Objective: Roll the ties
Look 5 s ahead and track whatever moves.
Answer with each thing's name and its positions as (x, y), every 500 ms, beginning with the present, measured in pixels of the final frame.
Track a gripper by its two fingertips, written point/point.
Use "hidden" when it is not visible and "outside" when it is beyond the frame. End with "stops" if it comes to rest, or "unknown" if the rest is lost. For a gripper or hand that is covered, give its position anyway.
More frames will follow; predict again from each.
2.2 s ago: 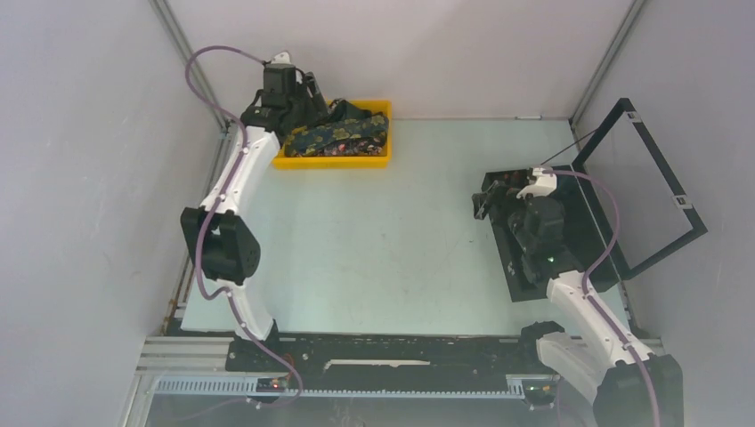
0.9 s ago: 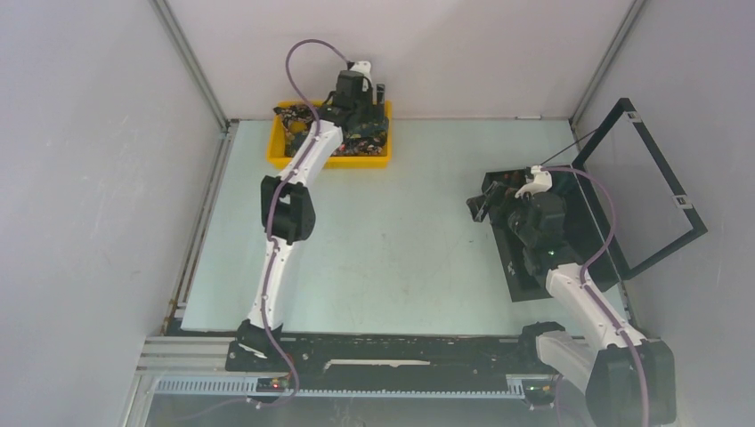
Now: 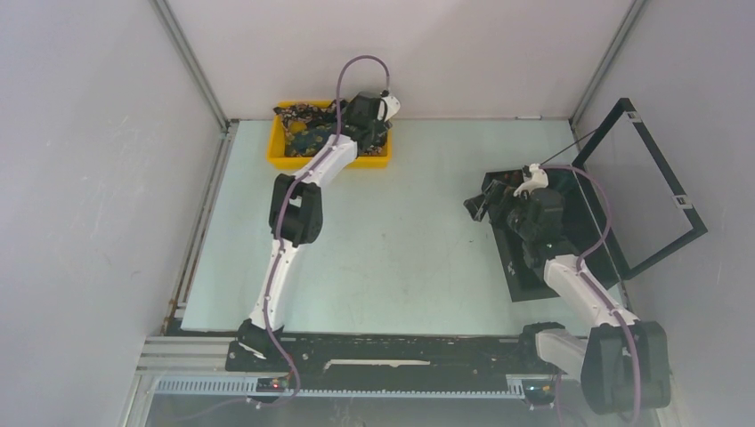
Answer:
navy tie with gold flowers: (335, 133) (335, 133) (330, 134) (326, 134) (327, 128) (323, 124) (290, 139) (243, 180) (246, 238) (332, 259) (335, 262)
robot's left gripper: (347, 113)/(364, 131) (345, 115)/(363, 135) (339, 120)/(352, 138) (346, 127)/(346, 127) (343, 90)/(343, 90) (325, 48)/(325, 48) (265, 54)/(265, 54) (146, 124)/(146, 124) (259, 185)/(259, 185) (350, 230)/(350, 230) (349, 212)/(381, 219)
robot's right gripper: (466, 201)/(492, 207) (464, 201)/(488, 207) (462, 200)/(486, 206) (462, 200)/(485, 206) (461, 199)/(485, 205) (460, 193)/(485, 197) (459, 188)/(486, 186) (451, 193)/(477, 186) (446, 210)/(474, 205) (445, 229)/(474, 225) (452, 230)/(482, 227)

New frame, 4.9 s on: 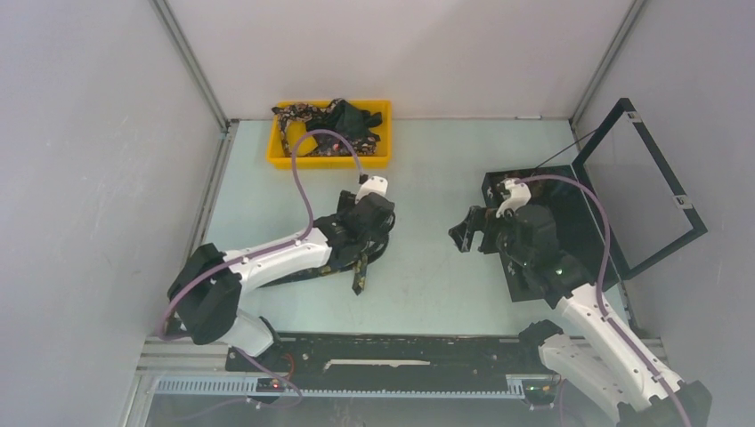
robot's left gripper: (350, 217)/(377, 223) (318, 208)/(354, 206) (279, 233)/(314, 224) (253, 237)/(286, 220) (248, 244)/(280, 226) (242, 250)/(274, 231) (240, 260)/(272, 240) (251, 256)/(285, 241) stops
robot's right gripper: (450, 230)/(480, 227) (457, 224)/(486, 223) (451, 223)/(479, 222) (423, 240)/(450, 233) (345, 268)/(369, 249) (309, 276)/(334, 257) (308, 271)/(334, 253) (309, 269)/(333, 254) (319, 266)/(330, 260) stops

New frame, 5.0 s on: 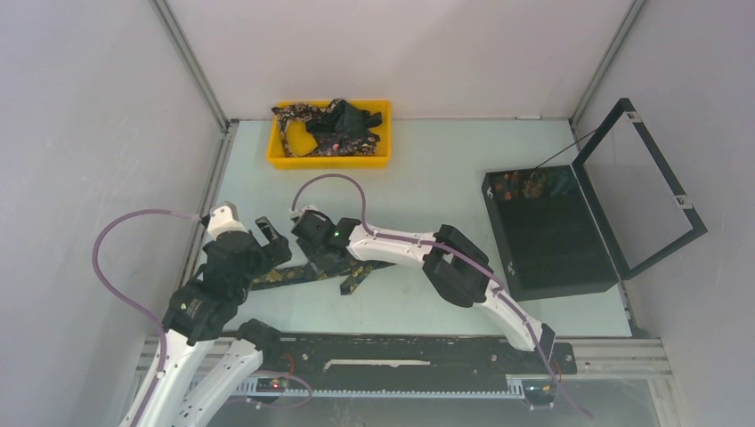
navy tie with gold flowers: (333, 263) (334, 263) (340, 259) (355, 252) (361, 243) (359, 239) (362, 236) stops
robot's right gripper: (319, 267)/(330, 260) (326, 260)/(326, 260) (346, 224)/(346, 224) (396, 187)/(396, 187) (410, 158)/(410, 158) (410, 145)/(410, 145) (433, 154)/(439, 154) (452, 139)/(469, 138) (375, 216)/(389, 202) (368, 245)/(381, 233) (369, 237)/(382, 226)

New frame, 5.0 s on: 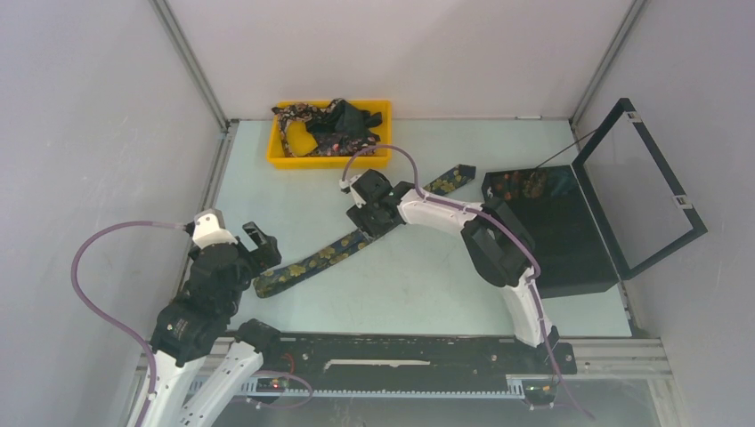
robot's right gripper: (369, 237)/(382, 226) (378, 230)/(379, 229) (396, 209)/(396, 208) (420, 184)/(421, 184) (432, 183)/(433, 183) (440, 183)/(445, 182) (454, 162)/(472, 160) (417, 192)/(434, 188) (410, 211)/(426, 208) (419, 203)/(433, 202) (427, 190)/(434, 189)

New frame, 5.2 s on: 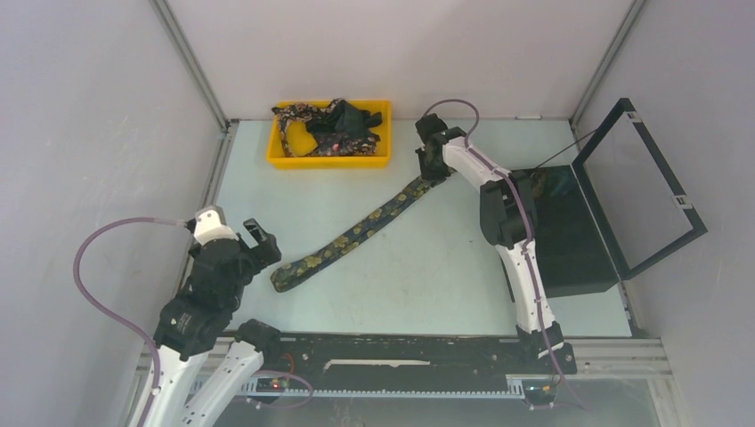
navy tie with gold flowers: (372, 223) (384, 212) (396, 204) stops
robot's left gripper: (238, 251)/(272, 236) (237, 251)/(272, 235) (237, 251)/(271, 235) (235, 252)/(269, 235) (262, 255)/(292, 238) (276, 267)/(300, 251) stops
robot's right gripper: (430, 186)/(433, 185) (439, 172)/(442, 172) (452, 162)/(455, 162) (456, 159)/(467, 160) (414, 159)/(423, 158) (316, 223)/(318, 222) (329, 259)/(331, 259) (331, 255)/(333, 255) (328, 266)/(331, 265) (332, 273)/(334, 272) (323, 257)/(324, 256)

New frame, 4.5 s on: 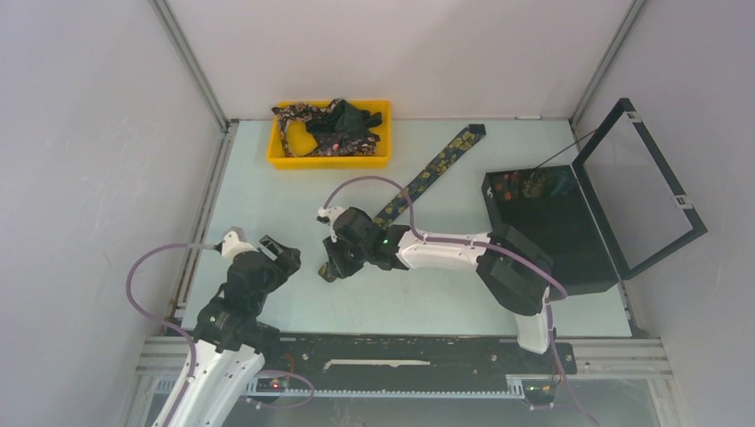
robot's left gripper: (277, 266)/(296, 250) (278, 267)/(298, 251) (279, 267)/(299, 251) (278, 268)/(298, 251) (278, 268)/(298, 252) (278, 269)/(298, 252) (276, 270)/(297, 253) (293, 272)/(307, 260) (303, 280)/(314, 269) (303, 279)/(312, 270) (309, 273)/(310, 272)
robot's right gripper: (331, 271)/(334, 270) (323, 259)/(324, 258) (328, 276)/(328, 276) (325, 277)/(326, 276) (330, 273)/(331, 272) (324, 288)/(324, 288) (322, 282)/(323, 281) (355, 259)/(356, 258) (361, 265)/(362, 265) stops

